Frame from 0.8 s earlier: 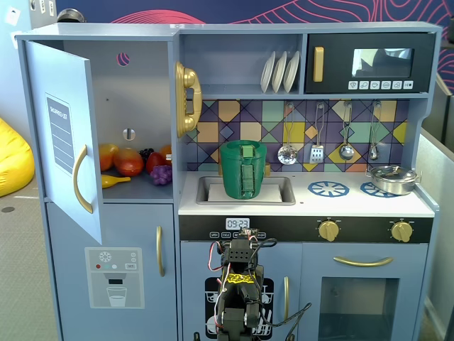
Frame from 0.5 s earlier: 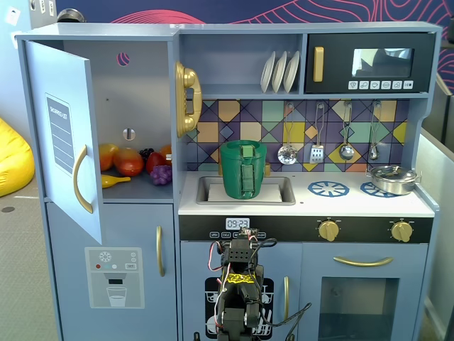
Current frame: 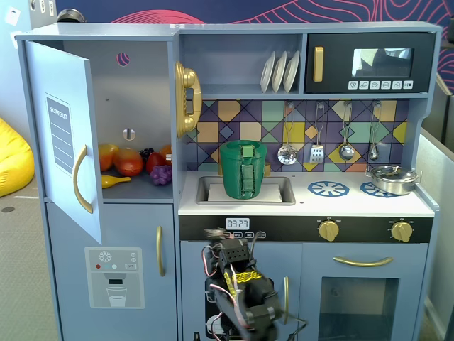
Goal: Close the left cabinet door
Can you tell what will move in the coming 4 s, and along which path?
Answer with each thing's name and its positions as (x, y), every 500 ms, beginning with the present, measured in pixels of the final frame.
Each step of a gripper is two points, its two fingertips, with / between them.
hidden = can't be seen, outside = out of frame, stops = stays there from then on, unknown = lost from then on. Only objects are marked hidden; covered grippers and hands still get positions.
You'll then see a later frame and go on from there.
blue cabinet door with shopping list: (65, 134) (65, 134) (65, 134) (65, 134) (83, 129) (99, 121) stops
black robot gripper: (206, 281)/(206, 274) (96, 299)/(98, 289) (59, 273)/(62, 262) (22, 247)/(26, 235) (64, 217)/(69, 207) (109, 182)/(117, 175) (155, 208)/(161, 202) (202, 250)/(205, 243) (240, 283)/(240, 276)

